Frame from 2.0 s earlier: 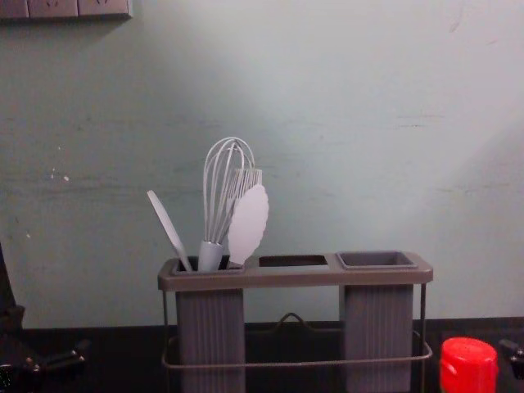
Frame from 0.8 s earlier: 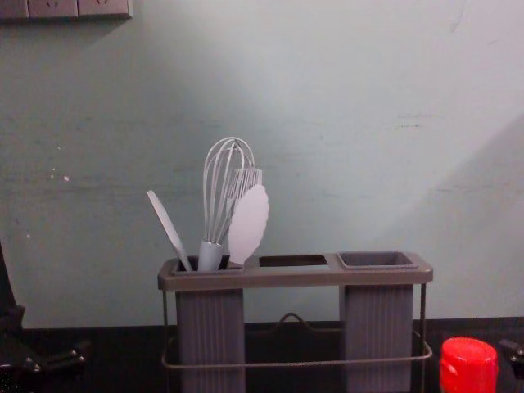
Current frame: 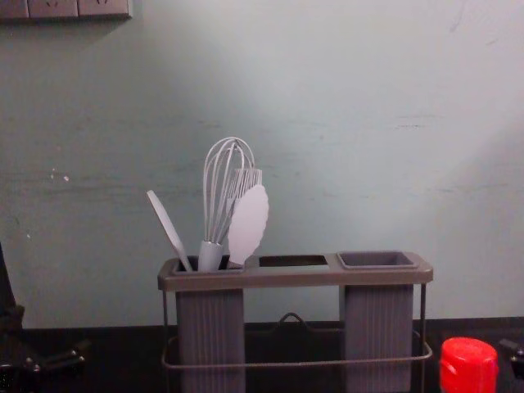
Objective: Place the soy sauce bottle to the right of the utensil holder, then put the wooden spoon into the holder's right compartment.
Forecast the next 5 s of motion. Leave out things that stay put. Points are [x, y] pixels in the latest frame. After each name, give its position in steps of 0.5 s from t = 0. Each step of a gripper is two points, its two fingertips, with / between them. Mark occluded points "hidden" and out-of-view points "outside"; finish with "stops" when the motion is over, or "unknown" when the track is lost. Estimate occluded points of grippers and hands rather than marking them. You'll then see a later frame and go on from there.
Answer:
soy sauce bottle with red cap: [468, 368] [468, 368] [468, 368] [468, 368] [468, 368] [468, 368] [468, 368] [468, 368] [486, 360] [514, 346] [501, 341]
right gripper: [504, 346]/[522, 315] [510, 350]/[522, 319] outside outside outside [449, 391]/[507, 349] [422, 388]/[484, 341] [416, 373]/[459, 340] [440, 348]/[472, 327] [489, 309]/[520, 296] [476, 293]/[508, 283]

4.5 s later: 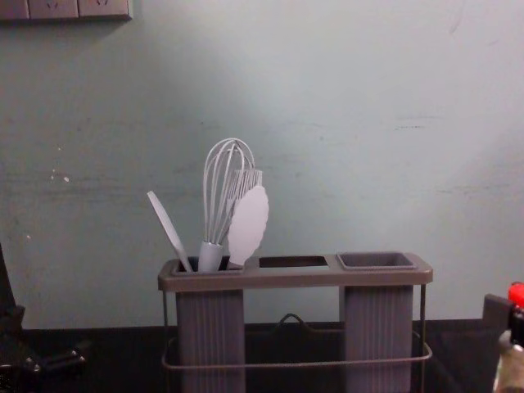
soy sauce bottle with red cap: [514, 346] [501, 341] [488, 337] [473, 332] [466, 334] stops
right gripper: [489, 309]/[520, 296] [476, 293]/[508, 283] [463, 277]/[495, 269] [451, 264]/[482, 260] [442, 265]/[473, 259] [440, 244]/[493, 234] [429, 260]/[489, 242] [379, 339]/[445, 312] [383, 381]/[449, 361] [384, 382]/[450, 367] outside

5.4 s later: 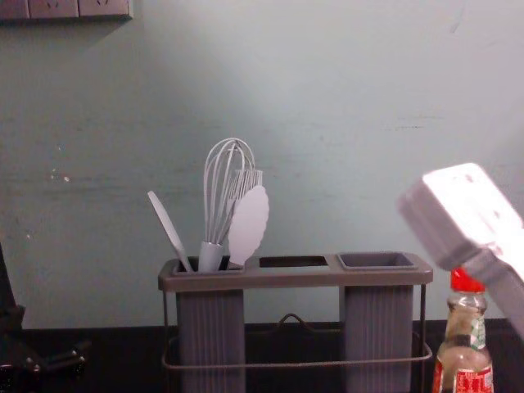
wooden spoon: hidden hidden hidden hidden hidden hidden hidden [383, 377] [447, 333] [472, 303] [471, 307]
right gripper: outside outside outside outside outside outside outside [343, 390]/[418, 377] [396, 351]/[477, 305] [418, 307]/[500, 264] [420, 310]/[501, 270]

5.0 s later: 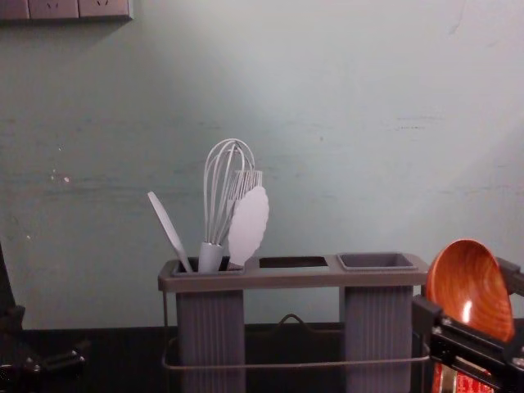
wooden spoon: [472, 307] [470, 306] [445, 242] [420, 179] [395, 115] [365, 118] [351, 139] [358, 186] [360, 205] [364, 213] [364, 227]
right gripper: [420, 310]/[501, 270] [418, 309]/[500, 269] [392, 225]/[471, 192] [367, 142]/[441, 116] [341, 59]/[412, 40] [318, 64]/[384, 50] [309, 84]/[372, 74] [314, 131]/[376, 120] [318, 149]/[379, 138] [322, 158]/[384, 147] [327, 158]/[390, 146]

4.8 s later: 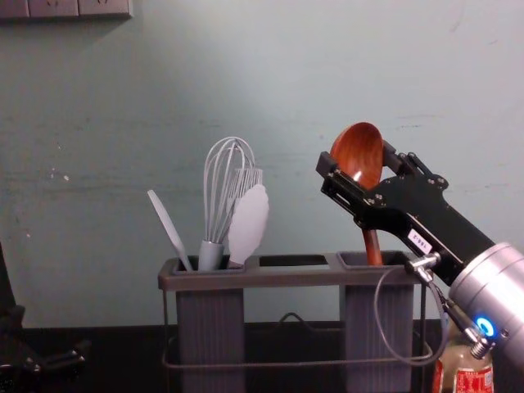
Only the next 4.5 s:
wooden spoon: [367, 219] [359, 239] [351, 260] [349, 265] stops
right gripper: [325, 164]/[386, 152] [330, 149]/[394, 137] [335, 135]/[402, 123] [392, 140]/[452, 126] [462, 149]/[512, 134] [493, 211]/[522, 192] [513, 285]/[522, 262] [521, 314]/[522, 291] stops

